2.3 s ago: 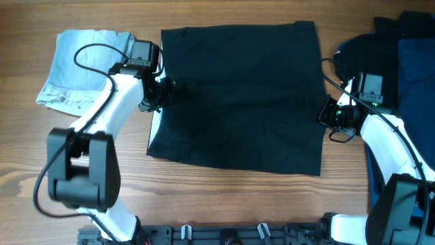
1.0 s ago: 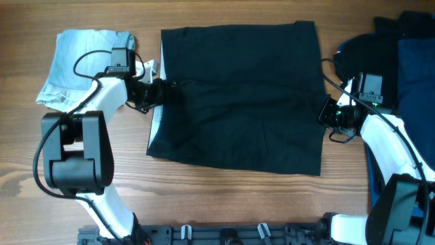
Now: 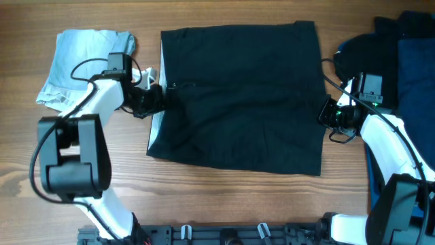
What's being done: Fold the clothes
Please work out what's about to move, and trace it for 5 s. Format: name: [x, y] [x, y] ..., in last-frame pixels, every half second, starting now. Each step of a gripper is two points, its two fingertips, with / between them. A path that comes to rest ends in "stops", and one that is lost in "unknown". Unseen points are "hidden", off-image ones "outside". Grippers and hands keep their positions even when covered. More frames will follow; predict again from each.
robot's left gripper: [170, 106]/[170, 106] [148, 112]/[162, 106] [176, 88]/[184, 85] [177, 81]/[184, 80] [168, 67]/[177, 65] [159, 85]/[171, 81] [172, 87]/[176, 85] [164, 88]/[173, 83] [174, 84]/[175, 84] [157, 78]/[157, 78] [154, 98]/[162, 94]
robot's right gripper: [319, 116]/[325, 119] [321, 115]/[324, 117] [314, 94]/[314, 94] [307, 105]/[307, 105] [315, 60]/[315, 60] [310, 78]/[310, 79] [309, 79]/[311, 80] [309, 79]/[311, 80] [309, 80]/[311, 80] [309, 80]/[312, 81] [313, 74]/[331, 77]

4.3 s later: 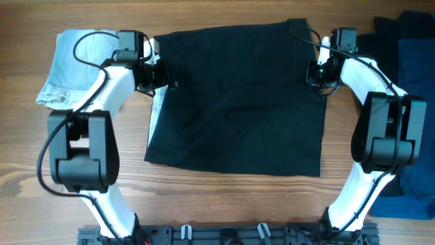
robot's left gripper: [172, 77]/[172, 77] [151, 83]/[154, 82] [160, 106]/[170, 102] [168, 105]/[168, 105] [153, 109]/[153, 109] [179, 84]/[181, 83] [179, 90]/[180, 89] [178, 89]/[180, 89] [177, 77]/[178, 77] [169, 49]/[171, 48] [168, 56]/[168, 56]
robot's right gripper: [309, 80]/[311, 80] [312, 81]/[315, 81] [313, 77]/[331, 80] [315, 78]/[333, 80] [316, 78]/[332, 80] [317, 92]/[318, 93] [314, 95]/[315, 95] [312, 101]/[312, 101] [317, 89]/[319, 90] [315, 53]/[317, 53] [309, 68]/[310, 68]

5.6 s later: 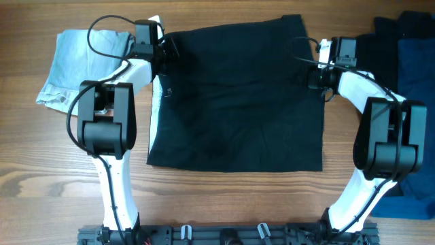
black shorts: [237, 98] [237, 98] [247, 97] [247, 97] [247, 97] [247, 97] [247, 97] [248, 97] [248, 97] [248, 95] [248, 90]
robot's left gripper: [175, 45]/[175, 45] [165, 54]/[165, 54] [170, 60]/[170, 60] [149, 66]/[157, 63] [148, 106]/[165, 98] [148, 106]/[165, 98] [147, 117]/[165, 109] [155, 164]/[172, 153] [161, 162]/[170, 155] [161, 146]/[161, 146] [165, 140]/[165, 140]
robot's right gripper: [316, 76]/[316, 76] [309, 43]/[309, 43] [316, 53]/[317, 53] [329, 68]/[344, 74] [312, 163]/[323, 172] [310, 167]/[322, 180] [313, 165]/[315, 167] [313, 165]/[315, 167] [313, 165]/[315, 167] [324, 149]/[324, 149] [346, 132]/[346, 132]

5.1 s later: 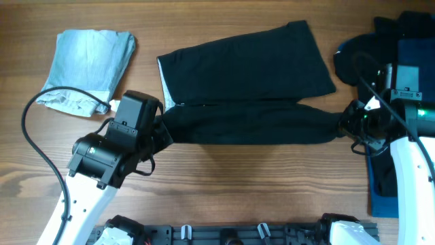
black shorts: [247, 90] [248, 78] [248, 72] stops
robot's left gripper: [162, 134]/[162, 134] [153, 84]/[153, 84] [162, 57]/[164, 55] [149, 27]/[168, 21] [185, 61]/[185, 61] [186, 59]/[186, 59] [175, 47]/[176, 46] [163, 39]/[163, 39] [175, 95]/[177, 95] [162, 88]/[162, 88] [221, 51]/[221, 51]
robot's right gripper: [347, 126]/[347, 127] [335, 65]/[337, 66] [309, 49]/[311, 50] [306, 19]/[326, 23] [294, 59]/[294, 59] [287, 37]/[288, 37] [293, 26]/[295, 26] [316, 44]/[317, 44] [318, 93]/[319, 93] [328, 98]/[328, 98] [298, 62]/[298, 62]

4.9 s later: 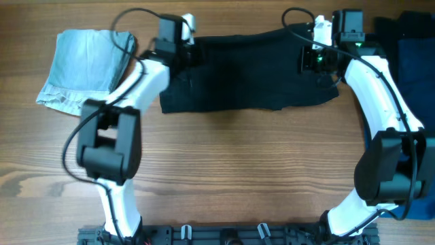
black shorts: [245, 71] [245, 71] [245, 71] [245, 71] [245, 71] [245, 71] [245, 71] [245, 73] [243, 74] [241, 76] [240, 79]
robot's left gripper: [208, 49]/[209, 49] [233, 46]/[233, 46] [211, 24]/[212, 24] [191, 56]/[191, 56] [171, 46]/[181, 44] [149, 100]/[173, 89] [162, 107]/[188, 96] [175, 106]/[175, 106] [170, 103]/[171, 103] [168, 77]/[169, 77] [176, 67]/[176, 67]
robot's right gripper: [299, 61]/[299, 61] [303, 67]/[304, 67] [303, 60]/[303, 60] [288, 32]/[290, 32] [301, 17]/[306, 17] [295, 73]/[307, 74] [280, 74]/[291, 75] [270, 73]/[272, 73] [250, 96]/[251, 96] [240, 110]/[241, 110] [226, 81]/[226, 81]

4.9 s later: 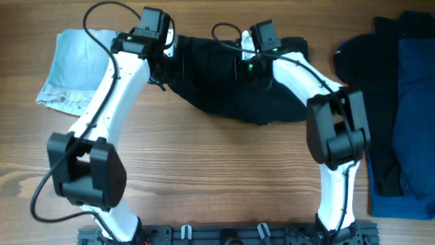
black shorts: [239, 78] [241, 83] [224, 88] [224, 88] [225, 88] [223, 88] [214, 83] [207, 77] [207, 73] [210, 71] [215, 71]
robot's left gripper: [177, 75]/[177, 75] [184, 65]/[186, 65] [136, 90]/[165, 78] [133, 108]/[162, 102] [146, 105]/[154, 102] [148, 105]/[148, 105] [143, 84]/[143, 83] [149, 71]/[149, 71] [149, 61]/[149, 61] [151, 58]/[152, 58] [164, 57]/[164, 57]
robot's right gripper: [230, 75]/[231, 75] [229, 55]/[229, 55] [223, 57]/[223, 57] [223, 60]/[225, 60] [223, 60]/[225, 60] [212, 44]/[214, 44] [200, 46]/[202, 45] [208, 85]/[208, 85] [204, 102]/[204, 102] [236, 72]/[236, 72] [291, 99]/[292, 99]

